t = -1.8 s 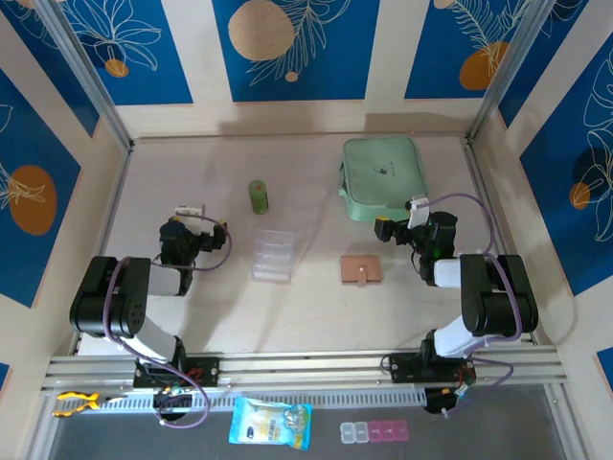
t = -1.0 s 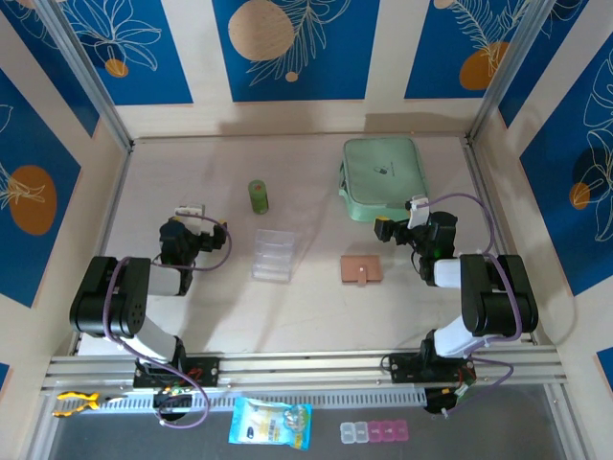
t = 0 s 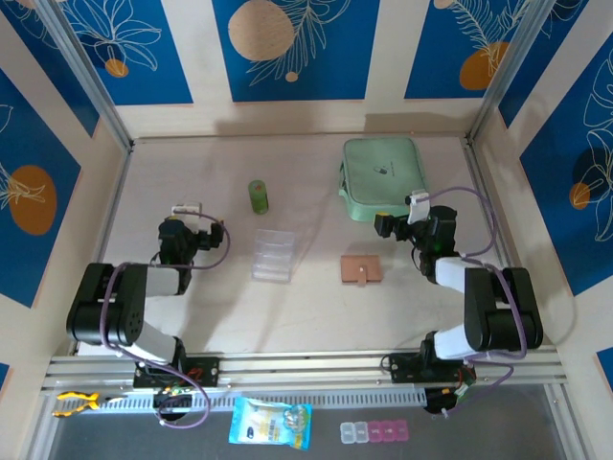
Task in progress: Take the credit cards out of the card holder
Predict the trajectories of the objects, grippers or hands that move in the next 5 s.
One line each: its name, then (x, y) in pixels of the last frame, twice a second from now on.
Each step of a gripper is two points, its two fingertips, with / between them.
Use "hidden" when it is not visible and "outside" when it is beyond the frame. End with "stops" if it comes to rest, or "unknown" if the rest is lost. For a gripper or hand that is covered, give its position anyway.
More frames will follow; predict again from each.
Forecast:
clear plastic card organizer: (274, 256) (274, 256) (274, 256) (274, 256) (274, 256) (274, 256) (274, 256) (281, 251) (295, 238) (305, 229) (303, 228)
robot's left gripper: (183, 218)/(215, 220) (179, 208)/(212, 205) (199, 229)/(229, 222) (190, 228)/(224, 225) (189, 235)/(223, 232) stops
robot's right gripper: (380, 214)/(409, 208) (374, 213)/(403, 210) (335, 235)/(357, 237) (300, 251)/(316, 251) (290, 249)/(301, 250) (291, 250)/(296, 251) (292, 250)/(297, 250) (295, 248)/(297, 248) (320, 229)/(322, 229) (323, 225)/(324, 225) (320, 221)/(322, 221)

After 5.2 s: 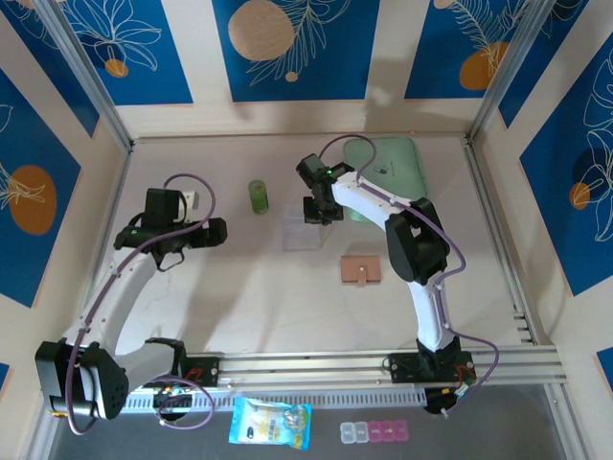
pink leather card holder: (361, 269) (361, 269) (361, 269) (361, 269) (364, 267) (364, 267) (365, 267) (366, 267) (327, 275) (303, 287) (303, 287)
robot's left gripper: (187, 233)/(221, 230) (187, 233)/(221, 230) (188, 233)/(221, 230) (188, 234)/(222, 231) (189, 235)/(223, 232) (191, 236)/(224, 232) (191, 237)/(224, 233) (192, 237)/(225, 233) (221, 255)/(248, 246) (236, 277)/(260, 266) (251, 273)/(267, 264)
robot's right gripper: (320, 221)/(322, 221) (317, 218)/(326, 218) (329, 235)/(345, 235) (327, 254)/(344, 255) (333, 280)/(351, 279) (346, 268)/(380, 272) (352, 267)/(383, 269) (352, 269)/(379, 268) (314, 276)/(341, 273) (291, 289)/(318, 285) (291, 285)/(321, 282)

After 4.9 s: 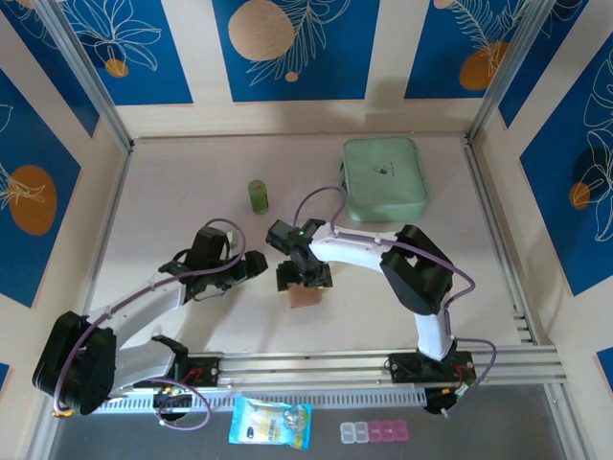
robot's left gripper: (245, 275)/(265, 266) (274, 270)/(277, 268) (288, 277)/(288, 277) (289, 282)/(289, 282) stops
robot's right gripper: (290, 287)/(320, 284) (300, 280)/(321, 278) (304, 284)/(316, 282) (303, 284)/(314, 283) (300, 285)/(314, 283) (302, 286)/(315, 284) (305, 285)/(313, 284) (306, 282)/(315, 281) (318, 278)/(327, 277) stops

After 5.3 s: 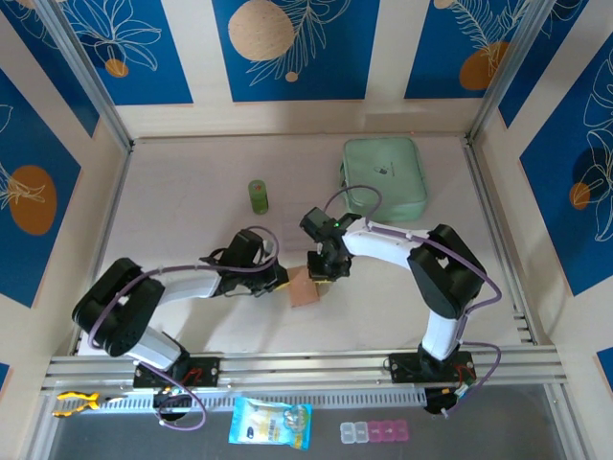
robot's left gripper: (288, 281)/(289, 281) (269, 269)/(274, 266) (260, 268)/(265, 265) (270, 273)/(270, 273) (276, 280)/(276, 280) (276, 286)/(276, 286) stops
robot's right gripper: (320, 279)/(322, 279) (324, 271)/(327, 271) (303, 263)/(305, 263) (309, 266)/(312, 266) (334, 277)/(336, 277) (336, 280)/(340, 279) (336, 280)/(351, 278) (329, 270)/(344, 268) (297, 278)/(315, 274) (317, 280)/(343, 277) (319, 285)/(347, 282)

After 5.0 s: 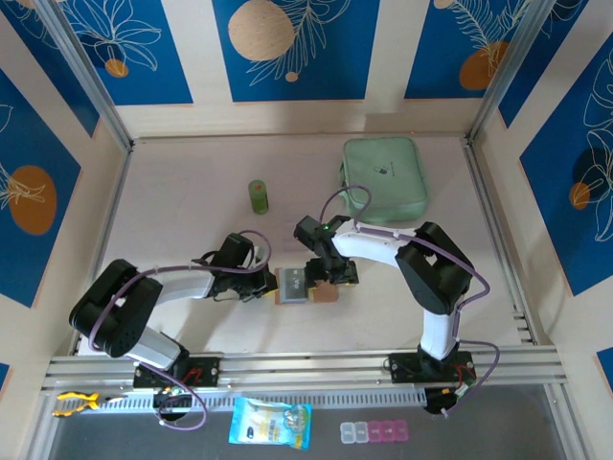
robot's right gripper: (319, 285)/(347, 282) (319, 286)/(345, 283) (317, 287)/(341, 284) (318, 287)/(341, 284) (317, 287)/(341, 284) (316, 286)/(338, 283) (314, 283)/(330, 281) (310, 284)/(322, 284) (301, 283)/(308, 283) stops

